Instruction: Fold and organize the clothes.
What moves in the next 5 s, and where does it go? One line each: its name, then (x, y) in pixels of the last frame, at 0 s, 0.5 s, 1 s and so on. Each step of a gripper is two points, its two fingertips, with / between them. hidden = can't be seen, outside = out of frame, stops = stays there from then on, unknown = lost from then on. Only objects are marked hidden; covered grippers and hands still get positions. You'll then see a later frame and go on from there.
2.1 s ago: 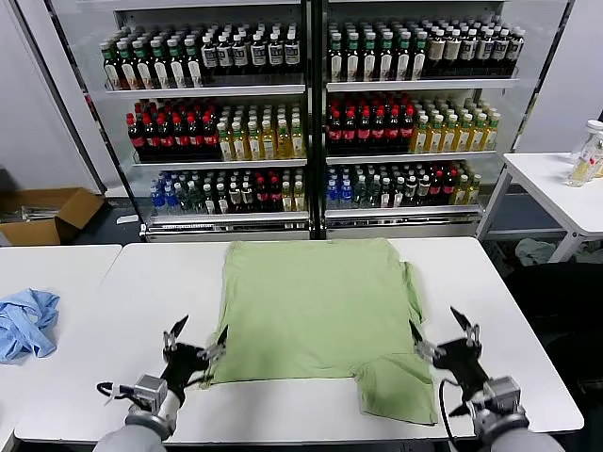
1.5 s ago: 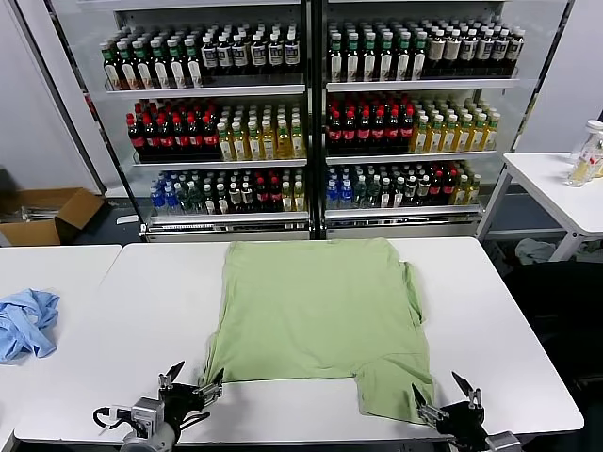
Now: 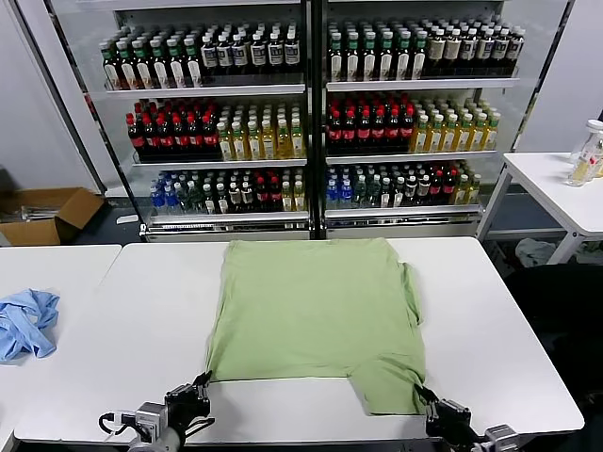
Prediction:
green polo shirt: (319, 317) (313, 334) (311, 331) (310, 321) (310, 309) (310, 306) (310, 306) (310, 306) (309, 307) (310, 316) (309, 337)
robot's left gripper: (209, 370)/(211, 370) (195, 393)/(198, 394) (187, 382)/(189, 383) (197, 333)/(199, 334) (202, 317)/(204, 317) (188, 313)/(204, 314) (176, 325)/(211, 327) (184, 339)/(213, 340) (197, 343)/(205, 344) (197, 354)/(199, 354) (184, 385)/(186, 386)
robot's right gripper: (418, 387)/(416, 387) (420, 415)/(418, 416) (414, 363)/(412, 364) (401, 316)/(399, 317) (393, 313)/(391, 314) (409, 314)/(389, 318) (426, 335)/(391, 340) (412, 348)/(390, 350) (401, 353)/(398, 354) (416, 364)/(413, 364) (417, 385)/(414, 386)

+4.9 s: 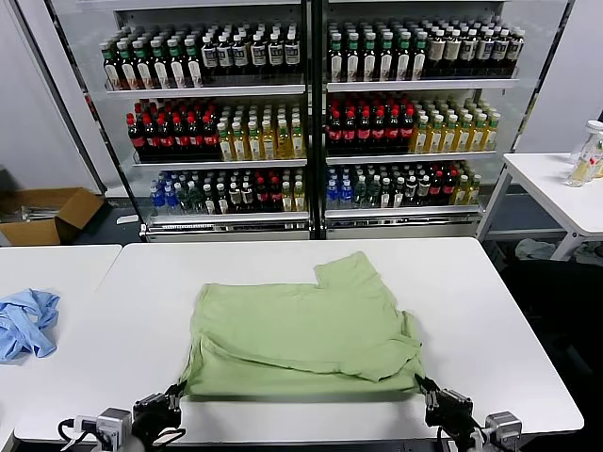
green polo shirt: (309, 335) (305, 347) (305, 347) (305, 347) (305, 347) (305, 347) (303, 346) (300, 346) (298, 346) (296, 348) (295, 358)
robot's left gripper: (185, 382)/(187, 382) (173, 374)/(191, 377) (174, 325)/(212, 332) (184, 290)/(218, 296) (189, 282)/(219, 287) (186, 288)/(215, 293) (190, 289)/(212, 293) (202, 293)/(207, 293) (197, 284)/(199, 285) (193, 295)/(195, 295) (192, 315)/(194, 316)
robot's right gripper: (417, 384)/(414, 384) (432, 360)/(410, 364) (427, 298)/(390, 303) (392, 260)/(360, 263) (379, 253)/(349, 255) (375, 259)/(346, 261) (364, 263)/(347, 264) (357, 264)/(355, 264) (363, 255)/(361, 255) (381, 277)/(379, 277) (396, 303)/(394, 304)

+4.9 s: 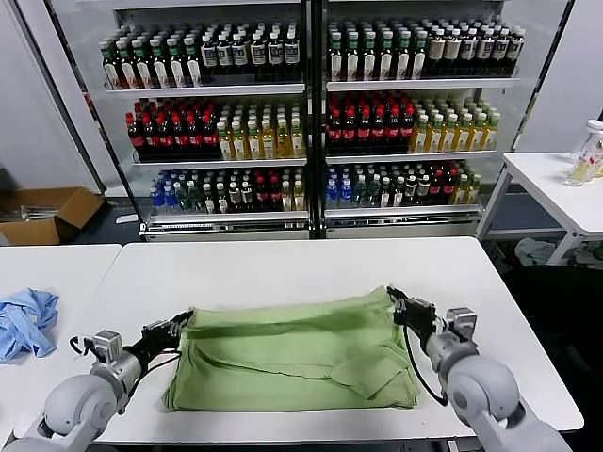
green polo shirt: (295, 356) (296, 366) (297, 367) (298, 367) (298, 367) (299, 367) (283, 366) (195, 362) (214, 359) (229, 359) (234, 359)
robot's left gripper: (192, 311)/(194, 311) (187, 333)/(189, 333) (179, 343)/(187, 345) (165, 342)/(196, 345) (167, 358)/(201, 354) (182, 360)/(194, 357) (179, 351)/(181, 351) (72, 334)/(74, 333) (164, 327)/(166, 327) (246, 330)/(248, 330) (268, 318)/(279, 316)
robot's right gripper: (393, 298)/(391, 298) (401, 327)/(398, 328) (406, 343)/(397, 345) (427, 337)/(394, 342) (429, 339)/(389, 346) (426, 342)/(386, 349) (432, 336)/(392, 343) (440, 328)/(399, 334) (448, 332)/(407, 337) stops

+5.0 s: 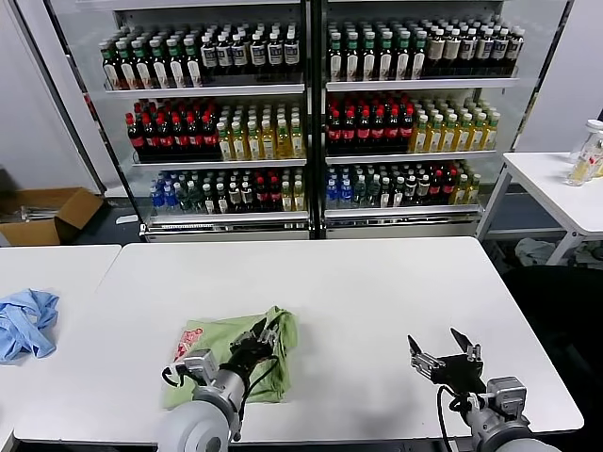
green polo shirt: (234, 359) (234, 359) (233, 359) (229, 358) (169, 346) (141, 335) (212, 331) (267, 336) (278, 339) stops
robot's left gripper: (268, 318)/(279, 316) (196, 326)/(230, 323) (163, 351)/(198, 348) (179, 353)/(191, 351) (140, 327)/(143, 326) (107, 294)/(110, 293) (255, 317)/(258, 317) (296, 292)/(307, 289) (212, 287)/(246, 284) (149, 295)/(192, 294) (140, 299)/(183, 298)
robot's right gripper: (449, 333)/(407, 339) (438, 329)/(397, 334) (439, 329)/(398, 333) (440, 329)/(399, 334) (445, 325)/(404, 330) (452, 325)/(410, 331) (457, 330)/(415, 336) (452, 326)/(410, 333) (388, 327)/(352, 332) (338, 333)/(309, 337) (324, 335)/(314, 336)

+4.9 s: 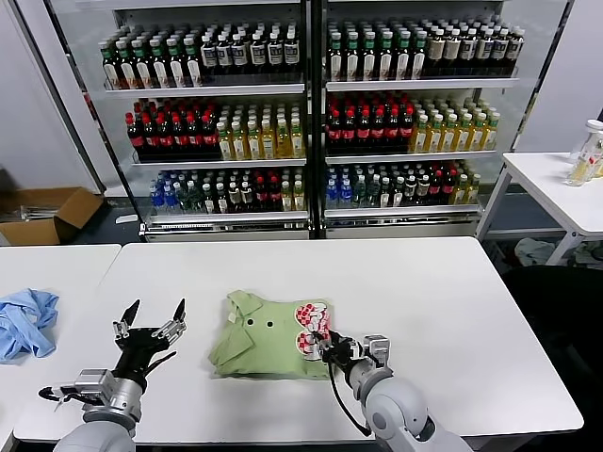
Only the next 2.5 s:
green polo shirt: (273, 338) (300, 335) (319, 335) (331, 334) stops
robot's left gripper: (141, 299)/(184, 298) (142, 294)/(185, 296) (168, 278)/(211, 287) (184, 258)/(225, 272) (179, 260)/(219, 268) (180, 263)/(219, 269)
robot's right gripper: (326, 336)/(311, 337) (344, 319)/(341, 320) (383, 313)/(374, 315) (433, 286)/(402, 293) (462, 268)/(424, 276) (469, 262)/(430, 272)

